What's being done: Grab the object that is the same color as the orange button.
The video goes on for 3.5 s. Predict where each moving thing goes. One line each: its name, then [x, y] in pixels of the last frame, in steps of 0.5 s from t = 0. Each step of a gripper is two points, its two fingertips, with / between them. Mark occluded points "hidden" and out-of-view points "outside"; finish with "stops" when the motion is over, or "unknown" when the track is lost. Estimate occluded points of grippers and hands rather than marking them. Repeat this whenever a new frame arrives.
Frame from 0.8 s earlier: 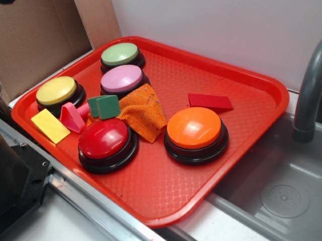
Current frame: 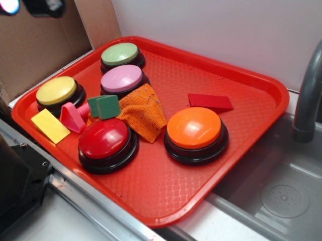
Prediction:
orange knitted cloth: [135, 113] [135, 114] [135, 114] [135, 115] [135, 118] [136, 119] [138, 110] [140, 102]
green block: [104, 107] [106, 106] [108, 106] [109, 106] [110, 108] [111, 109] [114, 107] [117, 106]
robot's right gripper: [19, 12]/[54, 15] [77, 56]/[120, 49] [123, 86]/[163, 77] [142, 102]/[180, 95] [144, 113]/[177, 108] [147, 115]/[163, 113] [146, 109]/[156, 108] [151, 67]/[161, 68]

